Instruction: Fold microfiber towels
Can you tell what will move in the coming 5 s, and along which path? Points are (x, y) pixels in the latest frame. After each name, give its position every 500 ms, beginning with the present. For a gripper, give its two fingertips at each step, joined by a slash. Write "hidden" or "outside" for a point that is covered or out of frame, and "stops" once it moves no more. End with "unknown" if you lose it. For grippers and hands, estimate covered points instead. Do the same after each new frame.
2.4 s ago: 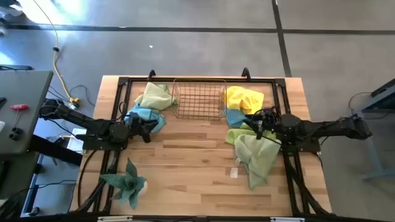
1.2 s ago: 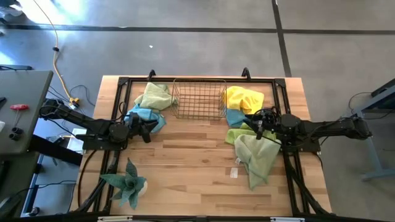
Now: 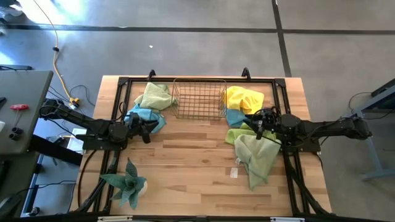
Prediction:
robot's left gripper: (158, 122)/(159, 123) (158, 120)/(159, 120) (159, 122)/(160, 122) (158, 121)/(157, 122) (157, 117)/(156, 117) (156, 116)/(156, 119) (168, 117)/(168, 121) (168, 113)/(172, 121) (147, 115)/(152, 121) (146, 116)/(152, 122) (140, 116)/(148, 123)

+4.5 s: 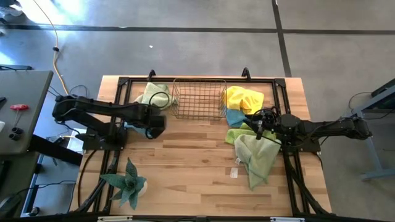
light blue microfiber towel: (145, 121) (145, 121) (146, 121) (156, 129) (172, 142) (187, 155) (204, 157) (206, 147) (208, 139) (207, 135) (207, 130)
robot's left gripper: (146, 116)/(152, 122) (140, 116)/(148, 123) (134, 117)/(140, 121) (141, 121)/(142, 121) (163, 126)/(163, 126) (187, 136)/(187, 136) (203, 143)/(203, 143) (207, 130)/(207, 130) (208, 122)/(208, 122) (208, 116)/(208, 116) (210, 115)/(210, 115)
robot's right gripper: (243, 120)/(244, 116) (243, 120)/(244, 116) (243, 120)/(244, 116) (243, 120)/(244, 116) (243, 120)/(244, 116) (243, 120)/(244, 116) (243, 121)/(244, 116) (243, 121)/(244, 117) (244, 115)/(246, 113) (250, 106)/(249, 106) (241, 109)/(241, 105)

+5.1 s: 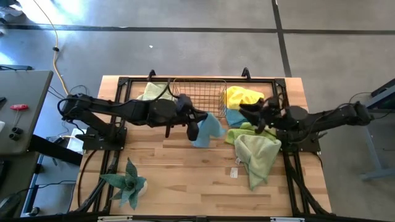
light blue microfiber towel: (207, 129) (206, 127) (206, 122) (206, 121) (206, 122) (207, 125) (205, 132) (203, 139) (201, 144) stops
robot's left gripper: (210, 115)/(210, 115) (210, 104)/(210, 104) (210, 102)/(210, 102) (210, 102)/(210, 102) (212, 104)/(212, 104) (211, 105)/(211, 105) (212, 107)/(212, 107) (206, 118)/(206, 119) (198, 121)/(198, 127) (197, 118)/(197, 125) (191, 131)/(190, 138)
robot's right gripper: (237, 112)/(237, 107) (223, 137)/(224, 130) (221, 136)/(224, 129) (220, 133)/(224, 128) (220, 132)/(224, 127) (218, 131)/(223, 126) (219, 128)/(219, 128) (213, 141)/(213, 141) (215, 152)/(215, 152) (224, 149)/(224, 149) (223, 148)/(223, 148)

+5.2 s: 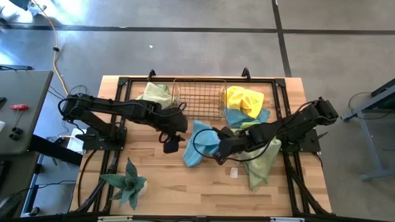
light blue microfiber towel: (202, 142) (204, 148) (205, 153) (207, 158) (206, 159) (206, 161) (206, 161) (206, 162) (207, 162) (205, 160) (203, 157)
robot's left gripper: (185, 134)/(184, 141) (192, 146)/(189, 153) (203, 142)/(201, 150) (215, 144)/(214, 152) (220, 140)/(219, 148) (217, 130)/(218, 138) (214, 134)/(215, 142) (215, 140)/(216, 148) (203, 141)/(203, 148) (199, 149)/(199, 150) (190, 134)/(190, 134)
robot's right gripper: (218, 150)/(218, 150) (211, 150)/(211, 150) (215, 141)/(215, 141) (222, 159)/(222, 159) (221, 153)/(221, 153) (215, 150)/(215, 150) (217, 151)/(217, 151) (217, 152)/(217, 152) (222, 153)/(222, 153) (222, 150)/(222, 150) (217, 142)/(217, 142)

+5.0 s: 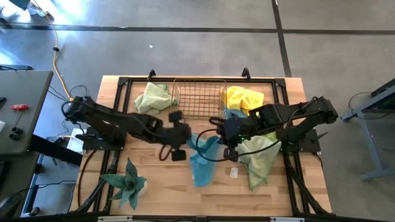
light blue microfiber towel: (203, 157) (197, 145) (195, 137) (196, 140) (197, 143) (197, 133) (196, 122) (193, 139) (193, 147) (188, 147) (186, 143)
robot's left gripper: (190, 134)/(190, 134) (180, 115)/(180, 115) (179, 122)/(179, 122) (177, 131)/(177, 131) (173, 135)/(173, 135) (174, 117)/(174, 117) (174, 123)/(174, 123) (172, 153)/(172, 153) (172, 165)/(172, 165) (165, 153)/(165, 153) (164, 139)/(164, 139)
robot's right gripper: (217, 142)/(217, 142) (211, 129)/(211, 129) (216, 134)/(216, 134) (217, 145)/(217, 145) (221, 137)/(221, 137) (221, 115)/(221, 115) (221, 120)/(221, 120) (220, 151)/(220, 151) (219, 159)/(219, 159) (211, 147)/(211, 147) (208, 142)/(208, 142)

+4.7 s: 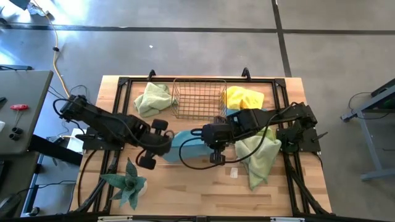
light blue microfiber towel: (187, 146) (185, 142) (188, 134) (186, 129) (185, 127) (187, 128) (188, 122) (190, 132) (190, 154) (188, 165) (188, 164)
robot's left gripper: (164, 147)/(164, 147) (164, 137)/(164, 137) (165, 121)/(165, 121) (164, 115)/(164, 115) (163, 113)/(163, 113) (164, 119)/(164, 119) (166, 102)/(166, 102) (168, 149)/(168, 149) (170, 181)/(170, 181) (167, 183)/(167, 183) (168, 171)/(168, 171)
robot's right gripper: (209, 146)/(209, 146) (210, 138)/(210, 138) (211, 125)/(211, 125) (213, 116)/(213, 116) (211, 116)/(211, 116) (214, 117)/(214, 117) (217, 100)/(217, 100) (221, 142)/(221, 142) (219, 178)/(219, 178) (212, 181)/(212, 181) (211, 167)/(211, 167)

